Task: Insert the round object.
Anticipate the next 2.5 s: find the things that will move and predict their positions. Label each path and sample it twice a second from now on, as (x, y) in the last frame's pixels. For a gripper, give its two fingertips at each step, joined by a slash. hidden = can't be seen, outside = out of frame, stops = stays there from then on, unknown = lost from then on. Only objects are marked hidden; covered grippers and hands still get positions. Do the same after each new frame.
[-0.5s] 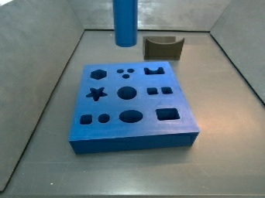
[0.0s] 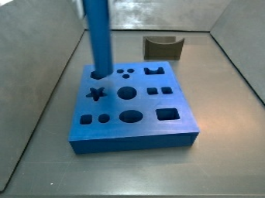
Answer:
blue cylindrical peg: (99, 32) (105, 52) (114, 56) (122, 62) (129, 71) (133, 76)
robot gripper: (82, 18)/(113, 17) (87, 39)/(117, 38) (97, 43)/(127, 42) (107, 50)/(135, 50) (115, 60)/(142, 61) (120, 66)/(146, 68)

